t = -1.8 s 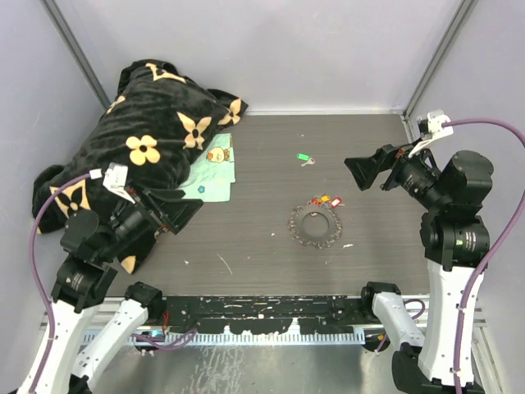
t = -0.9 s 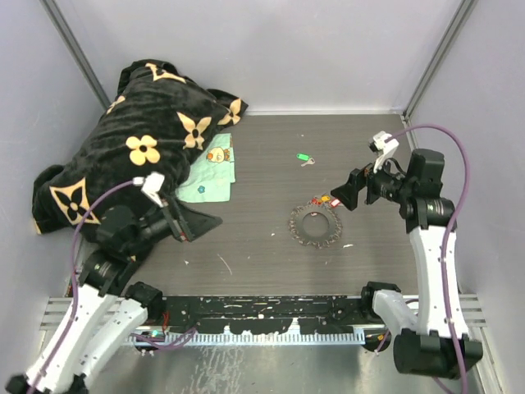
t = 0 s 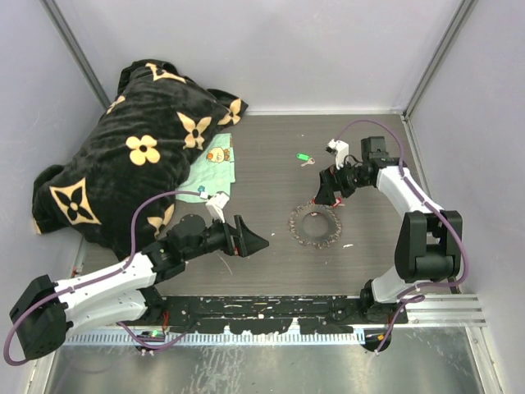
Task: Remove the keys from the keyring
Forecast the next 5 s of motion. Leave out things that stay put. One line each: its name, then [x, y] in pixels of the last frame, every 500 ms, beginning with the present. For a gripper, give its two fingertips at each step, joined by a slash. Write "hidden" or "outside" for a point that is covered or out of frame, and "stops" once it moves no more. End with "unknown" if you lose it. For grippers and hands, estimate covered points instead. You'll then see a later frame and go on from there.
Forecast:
large metal keyring with tagged keys: [316, 223] [316, 223] [316, 223] [316, 223] [316, 223] [316, 223] [315, 224] [314, 225] [310, 225] [306, 225] [305, 225]
robot's left gripper: [251, 238]/[268, 241] [250, 237]/[267, 239] [255, 239]/[273, 238] [274, 227]/[288, 228] [279, 232]/[292, 233] [281, 231]/[294, 231] [286, 228]/[299, 225] [285, 228]/[297, 223] [274, 226]/[288, 228] [290, 225]/[311, 246] [304, 222]/[327, 242]
robot's right gripper: [316, 202]/[331, 190] [318, 198]/[329, 189] [330, 203]/[334, 200] [335, 211]/[340, 206] [334, 219]/[340, 215] [333, 223]/[339, 219] [335, 221]/[338, 219] [335, 219]/[336, 219] [327, 211]/[328, 211] [322, 209]/[322, 209] [321, 208]/[321, 208]

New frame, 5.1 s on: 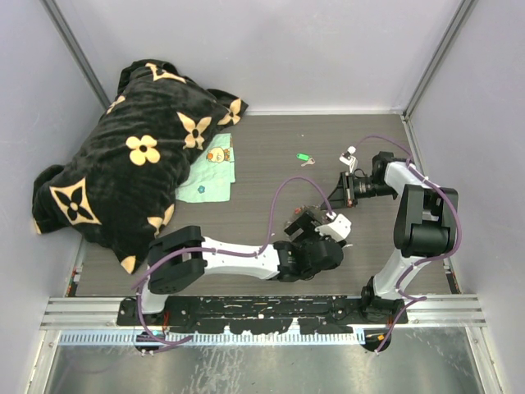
large metal keyring with tagged keys: [305, 225] [305, 225] [304, 225] [294, 222] [280, 219] [271, 216] [268, 222] [271, 227] stops
robot's left gripper: [300, 220]/[322, 238] [300, 223]/[315, 236] [306, 223]/[309, 227] [297, 221]/[298, 223] [285, 218]/[287, 220] [272, 218]/[274, 220] [271, 215]/[272, 216] [274, 218]/[276, 219] [275, 221]/[277, 222] [277, 223]/[279, 225] [278, 221]/[281, 225]
robot's right gripper: [321, 208]/[321, 208] [321, 208]/[321, 208] [320, 207]/[320, 207] [323, 206]/[323, 205] [327, 205]/[328, 199] [321, 224]/[329, 197] [300, 226]/[301, 196] [291, 229]/[292, 204] [286, 233]/[284, 212] [283, 232]/[281, 223] [284, 229]/[283, 223]

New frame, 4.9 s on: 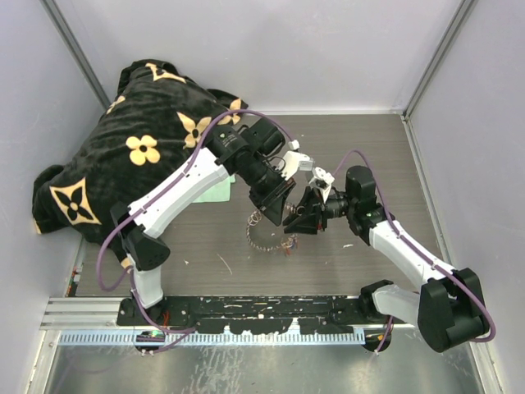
large metal keyring with tagged keys: [272, 228] [275, 231] [280, 211] [281, 209] [281, 206] [277, 214] [267, 196] [250, 214] [254, 212] [261, 211] [266, 210]
robot's left gripper: [278, 222]/[280, 224] [273, 206]/[281, 220] [243, 214]/[259, 236] [251, 201]/[265, 213] [271, 197]/[275, 203] [270, 203]/[271, 204] [262, 185]/[264, 187] [246, 204]/[248, 206] [251, 196]/[252, 198] [261, 198]/[262, 200] [264, 198]/[266, 200]
robot's right gripper: [284, 230]/[282, 224] [287, 224]/[285, 218] [290, 214]/[289, 209] [290, 213]/[290, 208] [290, 213]/[290, 208] [292, 214]/[292, 205] [308, 204]/[318, 182] [309, 209]/[318, 186] [308, 222]/[312, 195] [308, 236]/[307, 208] [303, 238]/[302, 215]

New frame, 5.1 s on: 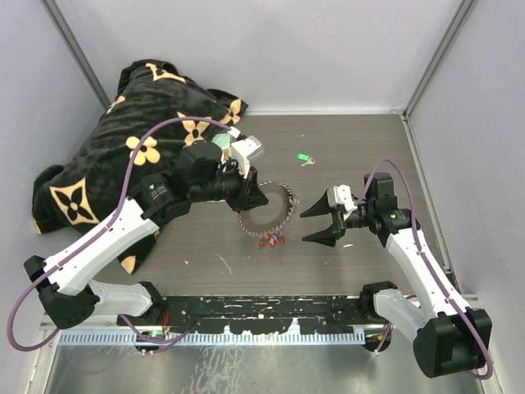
large metal keyring with tagged keys: [267, 210] [272, 203] [274, 202] [275, 201] [272, 202] [270, 204] [269, 210] stops
robot's left gripper: [265, 198]/[267, 200] [268, 190]/[270, 192] [271, 189]/[273, 191] [271, 189]/[274, 190] [267, 187]/[269, 188] [266, 191]/[268, 192] [270, 195]/[272, 197] [265, 201]/[267, 203] [261, 200]/[263, 202] stops
robot's right gripper: [302, 238]/[300, 216] [297, 238]/[295, 222] [293, 230]/[293, 220] [293, 225]/[293, 225] [295, 223]/[295, 223] [296, 225]/[296, 225] [294, 228]/[294, 228] [296, 225]/[296, 225] [296, 229]/[296, 229] stops

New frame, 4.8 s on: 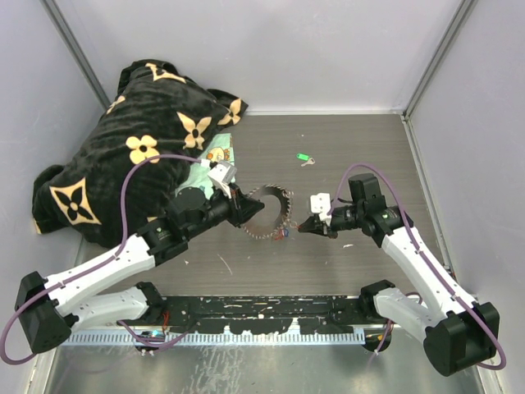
large metal keyring with tagged keys: [267, 213] [268, 213] [269, 211] [269, 210] [270, 208] [271, 209] [274, 211] [278, 214] [284, 221] [290, 230] [295, 226]
robot's left gripper: [260, 201]/[261, 202] [259, 203]/[261, 204] [260, 200]/[262, 201] [261, 200]/[263, 201] [261, 198]/[263, 199] [262, 199]/[264, 200] [264, 199]/[266, 200] [270, 200]/[272, 201] [257, 207]/[265, 210] [249, 215]/[258, 219] [268, 229]/[275, 237]
robot's right gripper: [298, 229]/[298, 229] [302, 226]/[302, 226] [301, 222]/[301, 222] [300, 222]/[300, 222] [300, 219]/[300, 219] [303, 216]/[303, 216] [307, 213]/[307, 213] [309, 208]/[309, 208] [311, 208]/[311, 208] [314, 216]/[314, 216] [315, 214]/[315, 214]

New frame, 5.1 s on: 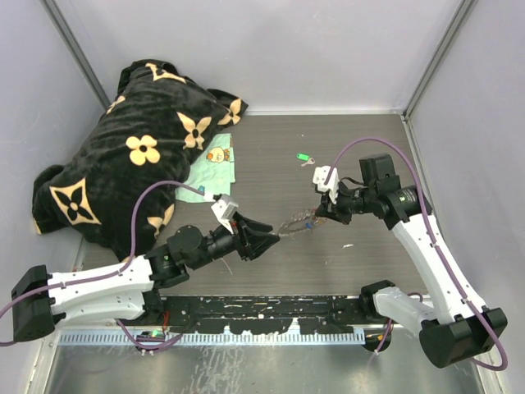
large metal keyring with tagged keys: [297, 223] [298, 229] [301, 234] [308, 235] [315, 236] [316, 216] [312, 201] [300, 209] [290, 210] [292, 218] [293, 221]
robot's left gripper: [273, 228]/[279, 236] [290, 224]/[297, 229] [268, 204]/[279, 222] [291, 216]/[295, 233] [307, 216]/[309, 230] [299, 180]/[303, 187] [294, 173]/[297, 174] [289, 177]/[291, 179] [292, 185]/[294, 187] [295, 194]/[298, 195] [292, 197]/[296, 198]
robot's right gripper: [316, 213]/[316, 213] [315, 213]/[315, 213] [317, 218]/[317, 218] [320, 225]/[320, 225] [330, 216]/[330, 216] [334, 191]/[334, 191] [318, 181]/[318, 181] [303, 189]/[303, 189] [302, 192]/[302, 192] [301, 195]/[301, 195] [302, 196]/[302, 196]

